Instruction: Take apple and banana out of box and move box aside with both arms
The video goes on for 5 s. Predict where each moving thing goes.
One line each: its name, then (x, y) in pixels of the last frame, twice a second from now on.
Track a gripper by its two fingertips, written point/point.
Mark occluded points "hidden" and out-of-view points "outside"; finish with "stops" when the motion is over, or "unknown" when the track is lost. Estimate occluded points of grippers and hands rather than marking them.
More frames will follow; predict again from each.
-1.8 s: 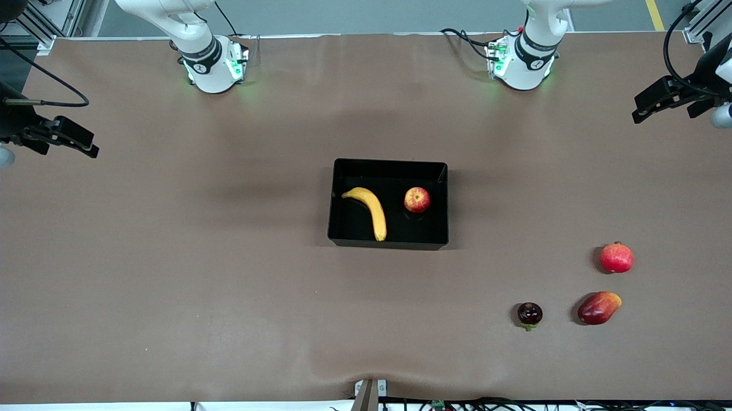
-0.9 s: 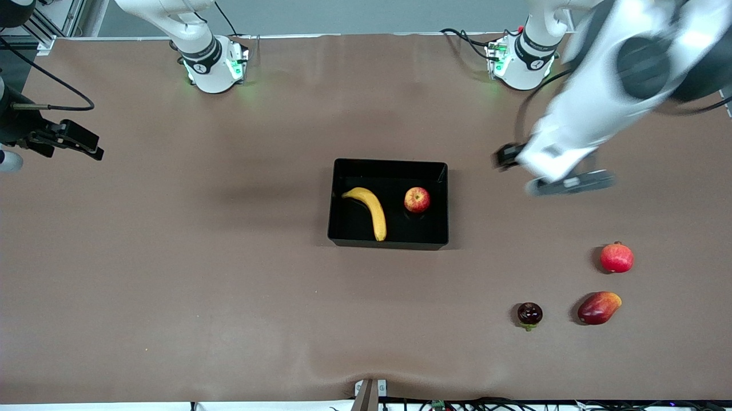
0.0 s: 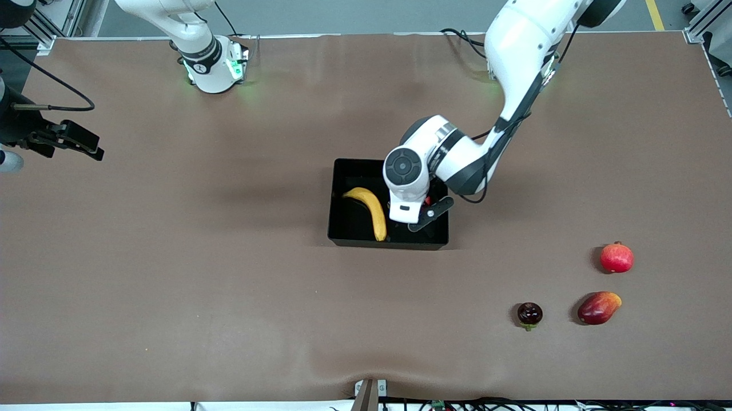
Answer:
red-yellow apple: (417, 200) (419, 200) (421, 201) hidden hidden (566, 232) (575, 232) stops
robot's left gripper: (402, 207)/(427, 189) (405, 206)/(429, 189) (409, 211)/(429, 196) (423, 224)/(448, 211) (515, 237)/(546, 228) (558, 237)/(586, 228) (564, 235)/(589, 228) (563, 235)/(592, 229) (543, 234)/(579, 230) (455, 213)/(490, 209) (374, 192)/(406, 189)

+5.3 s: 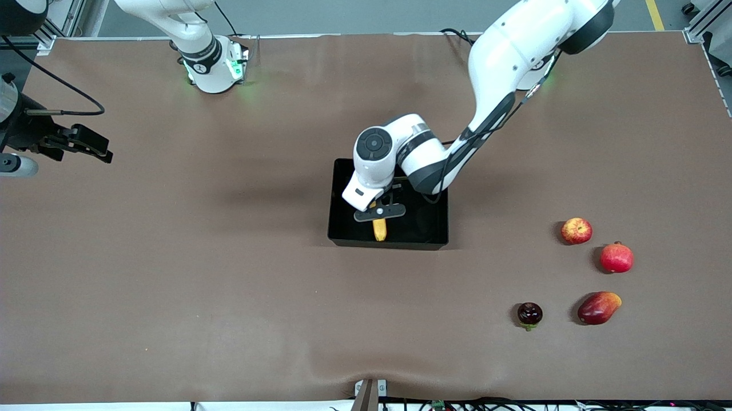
yellow banana: (368, 211) (368, 211) (363, 211) (370, 215) (394, 216) (427, 222) (468, 232) (510, 242) (525, 246) stops
robot's left gripper: (359, 204)/(389, 200) (354, 210)/(381, 206) (361, 212)/(372, 210) (369, 214)/(381, 211) (390, 216)/(404, 212) (444, 221)/(459, 217) (517, 226)/(531, 225) (533, 243)/(546, 243) (521, 248)/(536, 248) (530, 250)/(564, 250) (578, 229)/(623, 226)
robot's right gripper: (64, 157)/(109, 159) (65, 157)/(110, 160) (65, 158)/(110, 160) (70, 160)/(115, 161) (80, 165)/(124, 166) (144, 193)/(184, 190) (217, 215)/(253, 207) (282, 219)/(315, 209) (314, 213)/(344, 205) (318, 214)/(345, 209) (330, 211)/(334, 210)

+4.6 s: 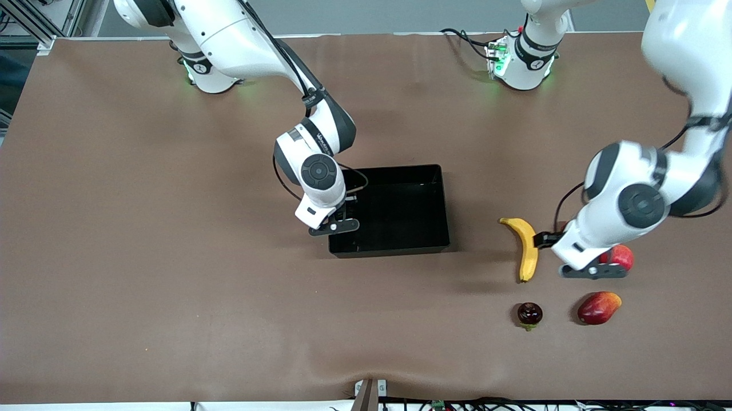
black box: (389, 211) (382, 215) (322, 230) (220, 238) (147, 226) (136, 236) (138, 243) stops
robot's left gripper: (541, 247)/(578, 246) (583, 222)/(629, 218) (596, 180)/(646, 173) (607, 148)/(659, 142) (614, 142)/(666, 136) (615, 142)/(667, 136) (630, 139)/(682, 135) (627, 122)/(679, 119) stops
robot's right gripper: (323, 212)/(344, 208) (327, 213)/(328, 213) (261, 228)/(263, 228) (165, 237)/(166, 237) (89, 228)/(91, 227) (88, 231)/(89, 231) (93, 234)/(95, 234) (65, 239)/(88, 240) (38, 240)/(75, 235) (53, 189)/(92, 183) (66, 159)/(109, 156)

